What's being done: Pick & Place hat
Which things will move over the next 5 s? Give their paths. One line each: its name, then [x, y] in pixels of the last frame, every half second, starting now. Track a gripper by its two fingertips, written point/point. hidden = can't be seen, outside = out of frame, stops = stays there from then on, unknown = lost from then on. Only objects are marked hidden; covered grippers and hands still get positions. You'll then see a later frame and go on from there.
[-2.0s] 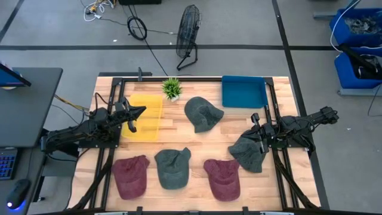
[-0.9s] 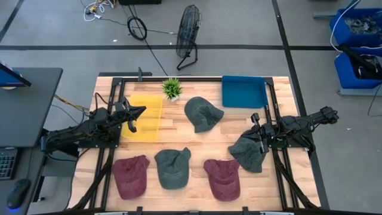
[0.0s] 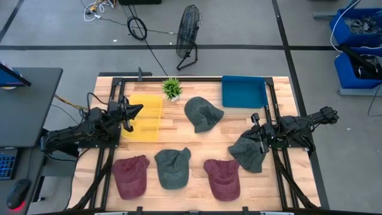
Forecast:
dark green cap: [248, 152] [248, 152] [248, 152] [248, 152] [248, 152] [248, 151] [245, 148] [242, 146] [242, 124] [247, 86] [245, 90]
robot's left gripper: [143, 106]/[143, 106] [138, 101]/[139, 106] [140, 100]/[141, 105] [142, 100]/[143, 104] [154, 98]/[155, 102] [159, 97]/[160, 102] stops
robot's right gripper: [241, 136]/[241, 136] [241, 136]/[241, 135] [242, 125]/[242, 125] [244, 118]/[244, 114] [234, 123]/[235, 117] [241, 144]/[242, 140] [248, 146]/[249, 141] [245, 143]/[245, 142] [236, 114]/[236, 114] [253, 83]/[253, 83] [250, 87]/[250, 87]

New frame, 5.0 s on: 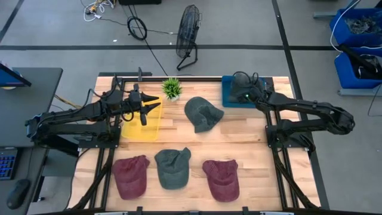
dark green cap: [245, 90] [245, 96] [246, 97] [246, 99] stops
dark green cap: [203, 114] [203, 114] [203, 114] [203, 114] [203, 114] [203, 114] [203, 114] [203, 111] [203, 106] [202, 102] [225, 88]
teal plastic bin: [244, 92] [244, 96] [244, 98] stops
robot's right gripper: [250, 87]/[250, 87] [252, 92]/[253, 92] [247, 89]/[252, 88] [253, 92]/[254, 92] [252, 96]/[253, 96] [228, 93]/[228, 93] [211, 107]/[212, 103] [211, 112]/[213, 107] [210, 107]/[211, 107] [206, 96]/[206, 95] [231, 80]/[232, 80]

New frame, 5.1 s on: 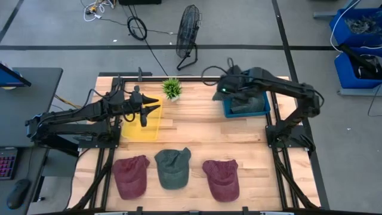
dark green cap: [247, 100] [246, 100] [244, 97] [241, 93] stops
dark green cap: [229, 85] [245, 98] [244, 96] [242, 88] [244, 83] [242, 85] [242, 85] [241, 89] stops
teal plastic bin: [245, 100] [244, 100] [242, 96] [239, 91] stops
robot's right gripper: [237, 80]/[238, 80] [260, 93]/[261, 93] [244, 95]/[244, 95] [246, 84]/[246, 84] [248, 77]/[249, 77] [244, 83]/[244, 83] [245, 80]/[245, 80] [248, 86]/[249, 86] [242, 88]/[243, 88] [240, 86]/[244, 85] [243, 95]/[244, 94]

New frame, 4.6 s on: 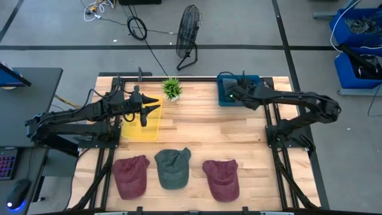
dark green cap: [173, 168] [173, 168] [173, 168] [173, 168] [173, 168] [173, 168] [173, 168] [174, 167] [180, 157] [192, 141] [193, 136]
robot's left gripper: [159, 101]/[160, 105] [159, 101]/[160, 105] [159, 101]/[160, 105] [159, 101]/[160, 105] [159, 101]/[160, 105] [162, 120]/[161, 124] [162, 159]/[160, 163] [165, 164]/[163, 167] [172, 157]/[172, 158] [189, 138]/[189, 138] [191, 132]/[191, 132]
robot's right gripper: [241, 84]/[245, 84] [246, 96]/[247, 96] [237, 99]/[237, 99] [239, 95]/[239, 95] [239, 93]/[239, 93] [232, 92]/[232, 92] [217, 98]/[219, 95] [215, 100]/[217, 97] [204, 108]/[205, 105] [196, 130]/[196, 126] [194, 137]/[194, 130]

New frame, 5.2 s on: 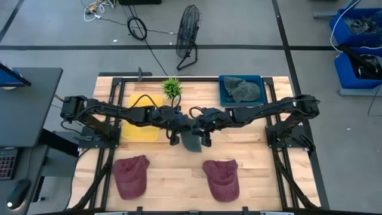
dark green cap: [190, 133] [197, 133] [213, 117] [232, 96] [246, 79] [243, 79] [240, 86] stops
robot's left gripper: [191, 128]/[191, 128] [192, 126]/[192, 126] [190, 114]/[191, 118] [189, 108]/[189, 111] stops
robot's right gripper: [193, 135]/[193, 129] [197, 132]/[197, 132] [215, 118]/[215, 118] [245, 91]/[245, 90] [243, 89]/[243, 89] [246, 89]/[246, 89] [244, 96]/[244, 96] [242, 97]/[241, 94] [241, 99]/[241, 95] [242, 93]/[244, 89] [240, 89]/[241, 89]

